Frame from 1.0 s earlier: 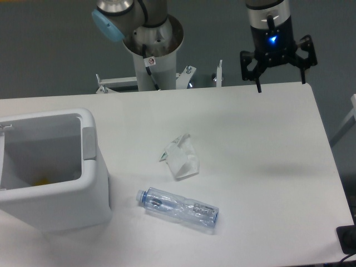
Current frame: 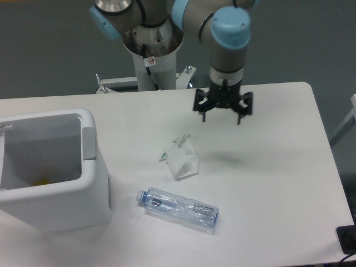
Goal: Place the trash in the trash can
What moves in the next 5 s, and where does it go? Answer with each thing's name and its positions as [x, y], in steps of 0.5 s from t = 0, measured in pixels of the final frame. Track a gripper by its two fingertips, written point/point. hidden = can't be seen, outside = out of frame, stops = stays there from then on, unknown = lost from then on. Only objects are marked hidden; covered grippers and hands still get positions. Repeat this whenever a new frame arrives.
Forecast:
crumpled white wrapper: [181, 157] [181, 157] [181, 157] [204, 166] [223, 149] [175, 155] [118, 165] [62, 175] [56, 176] stops
gripper: [237, 121]/[206, 118] [192, 147]/[163, 142] [191, 157]/[172, 154] [190, 158]/[190, 158] [215, 139]/[215, 139] [102, 100]/[102, 100] [13, 123]/[13, 123] [39, 141]/outside [76, 143]/[27, 134] [196, 162]/[165, 177] [208, 185]/[184, 204]

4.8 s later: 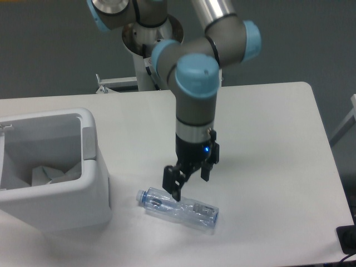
clear plastic bottle: [179, 207] [179, 207] [179, 207] [179, 207] [180, 206] [182, 202] [183, 201] [191, 202] [203, 201] [183, 181] [89, 162]
gripper: [203, 177]/[176, 195] [210, 194]/[188, 214] [215, 202]/[196, 224] [217, 203]/[199, 226] [215, 206]/[198, 229] [213, 207]/[198, 227] [213, 209]/[201, 226] [213, 210]/[203, 223] [235, 213]/[224, 228] [254, 185]/[232, 198] [93, 176]/[60, 180]

